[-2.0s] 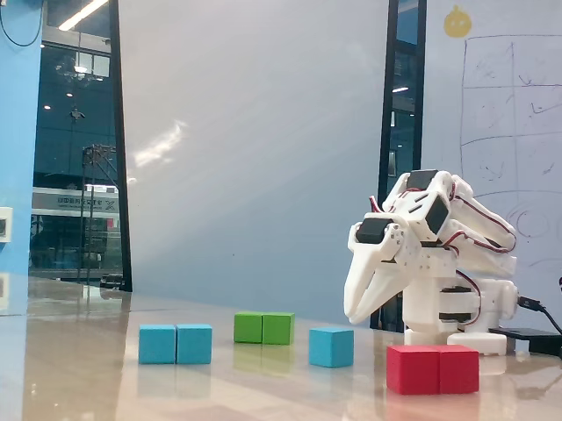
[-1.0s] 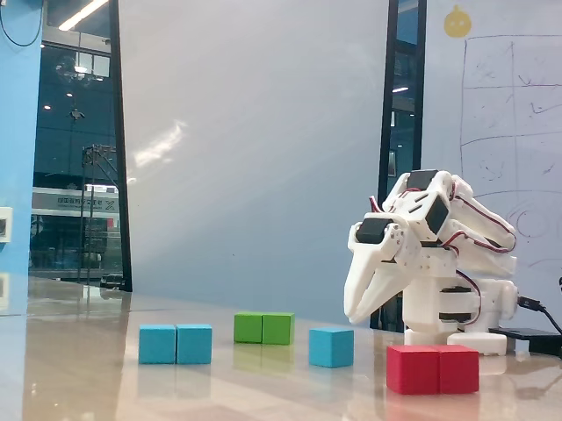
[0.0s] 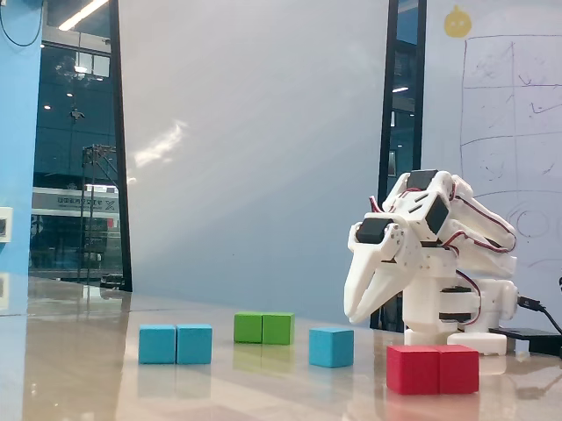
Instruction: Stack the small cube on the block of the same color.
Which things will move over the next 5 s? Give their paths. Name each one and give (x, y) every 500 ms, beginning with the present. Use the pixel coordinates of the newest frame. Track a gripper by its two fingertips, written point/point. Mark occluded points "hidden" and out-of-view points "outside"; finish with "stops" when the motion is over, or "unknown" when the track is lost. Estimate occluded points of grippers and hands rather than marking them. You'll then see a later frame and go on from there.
small blue cube: (331, 347) (331, 347) (331, 347) (331, 347) (331, 347) (331, 347) (331, 347) (331, 347) (332, 347) (287, 316) (243, 284)
gripper: (353, 319)/(353, 319) (353, 319)/(353, 319) (348, 265)/(348, 265) (333, 274)/(333, 274) (342, 307)/(333, 304) (348, 322)/(304, 315) (345, 339)/(305, 336) (344, 354)/(303, 353) (343, 355)/(321, 355) (333, 345)/(312, 343) (278, 286)/(260, 279)

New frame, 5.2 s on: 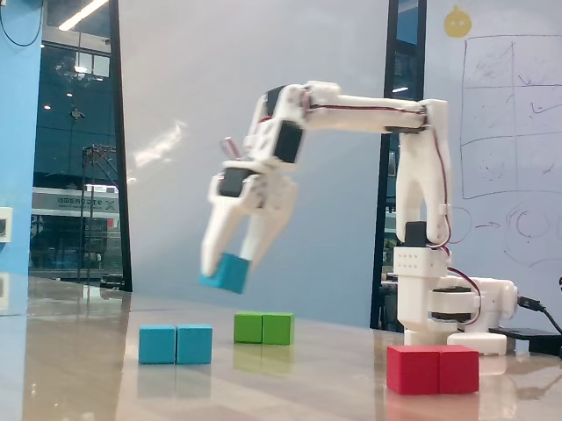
small blue cube: (225, 272) (206, 285) (186, 298) (184, 307) stops
gripper: (236, 284)/(215, 276) (188, 303)/(163, 296) (189, 305)/(165, 298) (194, 317)/(169, 312) (194, 317)/(169, 312) (195, 315)/(140, 305) (186, 309)/(132, 298) (196, 289)/(166, 281) (287, 259)/(286, 258) (348, 291)/(347, 290) (348, 310)/(346, 309)

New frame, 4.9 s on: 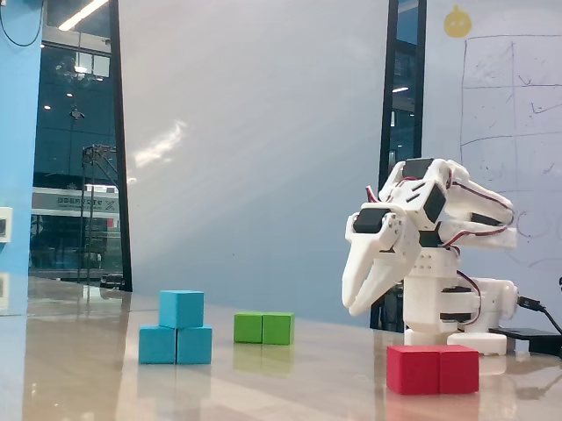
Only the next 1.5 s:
gripper: (353, 312)/(351, 310) (337, 316)/(336, 314) stops

